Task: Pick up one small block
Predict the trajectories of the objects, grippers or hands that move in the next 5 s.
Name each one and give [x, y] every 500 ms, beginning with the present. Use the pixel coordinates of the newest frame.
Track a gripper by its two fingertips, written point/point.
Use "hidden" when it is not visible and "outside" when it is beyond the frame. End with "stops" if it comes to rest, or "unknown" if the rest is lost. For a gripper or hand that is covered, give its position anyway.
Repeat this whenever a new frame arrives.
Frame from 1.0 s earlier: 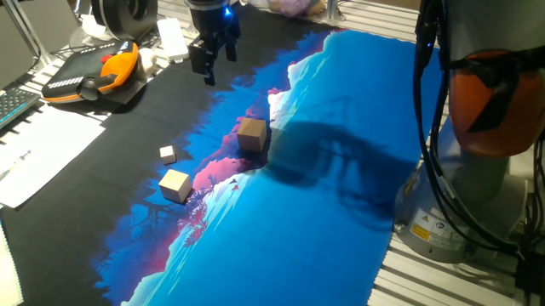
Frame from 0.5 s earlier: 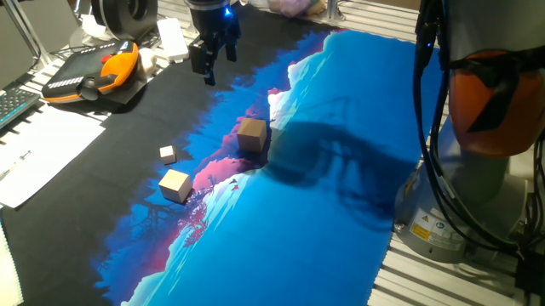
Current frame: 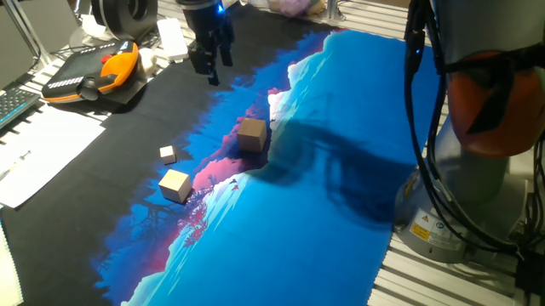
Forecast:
black robot gripper: [215, 83]/[228, 65] [218, 81]/[225, 71] [218, 78]/[219, 75] [199, 79]/[201, 76] [182, 110]/[183, 107] [169, 139]/[171, 136] [165, 157]/[167, 154] [163, 173]/[167, 169] [161, 178]/[173, 167] [158, 184]/[180, 164] [155, 189]/[183, 164]

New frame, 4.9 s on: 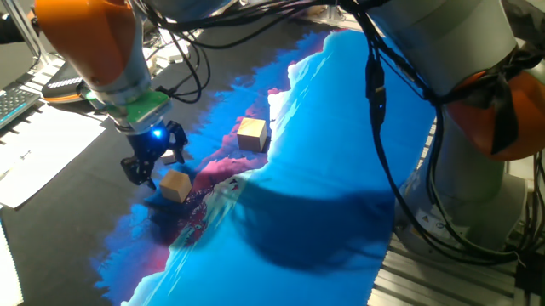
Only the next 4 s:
wooden cube: [175, 186] [175, 186] [175, 186] [175, 186] [175, 182] [175, 164] [174, 146] [173, 126] [172, 115]
black robot gripper: [154, 189]/[183, 162] [159, 192]/[183, 170] [161, 192]/[183, 170] [163, 191]/[180, 172] [164, 187]/[178, 170] [164, 169]/[177, 151] [163, 150]/[176, 132] [162, 130]/[175, 112] [161, 118]/[175, 99]

